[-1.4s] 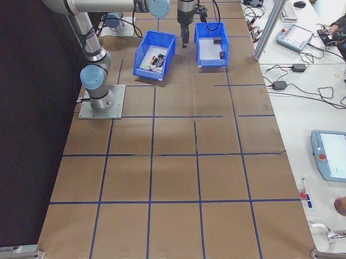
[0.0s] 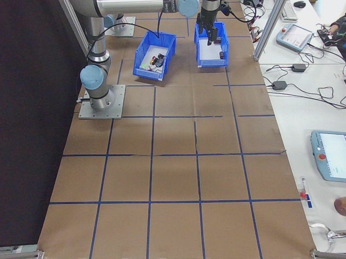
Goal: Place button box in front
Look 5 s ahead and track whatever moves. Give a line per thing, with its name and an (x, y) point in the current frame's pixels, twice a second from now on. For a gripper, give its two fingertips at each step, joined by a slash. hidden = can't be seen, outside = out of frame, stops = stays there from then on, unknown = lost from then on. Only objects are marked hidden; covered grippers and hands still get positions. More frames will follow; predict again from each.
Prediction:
blue bin with colorful buttons: (155, 55) (155, 55) (155, 55) (155, 55) (155, 55) (155, 55) (155, 55) (155, 54) (163, 43) (170, 32) (186, 32)
blue bin with two dark parts: (211, 45) (211, 45) (211, 45) (211, 45) (211, 45) (211, 45) (213, 44) (215, 43) (225, 48) (236, 53) (227, 64)
right gripper: (210, 45)/(201, 34) (212, 36)/(200, 29) (215, 27)/(200, 24) (212, 27)/(196, 26) (207, 32)/(192, 31) (203, 36)/(189, 36) (201, 35)/(193, 35) (201, 35)/(198, 35) (210, 39)/(207, 39) (219, 42)/(217, 42) (210, 52)/(207, 52)
left gripper: outside outside (150, 29)/(135, 28) (149, 33)/(135, 32) (149, 39)/(135, 37) (148, 45)/(135, 43) (146, 46)/(138, 44) (145, 46)/(142, 45) (151, 33)/(149, 33) (158, 21)/(155, 21) (172, 21)/(170, 21)

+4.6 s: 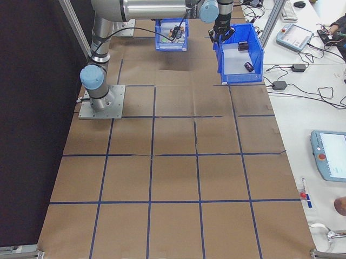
blue bin with colorful buttons: (172, 30) (190, 32) (207, 35) (215, 41) (219, 48) (221, 52) stops
blue bin with two dark parts: (238, 54) (223, 68) (208, 81) (196, 84) (185, 83) (177, 79) (172, 68) (170, 61) (169, 56) (168, 56) (166, 57)
right gripper: (222, 43)/(219, 43) (206, 55)/(203, 55) (190, 66)/(188, 66) (178, 70)/(175, 70) (168, 70)/(165, 70) (160, 66)/(157, 66) (156, 56)/(154, 56) (155, 50)/(152, 50) (155, 46)/(152, 46) (156, 45)/(150, 45) (158, 45)/(148, 45)
left gripper: (159, 18)/(157, 18) (176, 21)/(174, 21) (193, 24)/(190, 24) (201, 31)/(199, 31) (206, 38)/(203, 38) (209, 38)/(204, 38) (212, 23)/(200, 23) outside outside outside outside

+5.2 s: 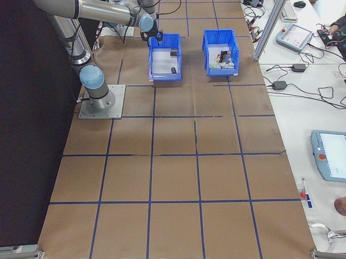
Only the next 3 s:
right gripper: (158, 45)/(148, 45) (169, 47)/(158, 43) (179, 48)/(169, 42) (188, 49)/(179, 40) (188, 51)/(183, 44) (188, 53)/(187, 47) (187, 53)/(187, 47)

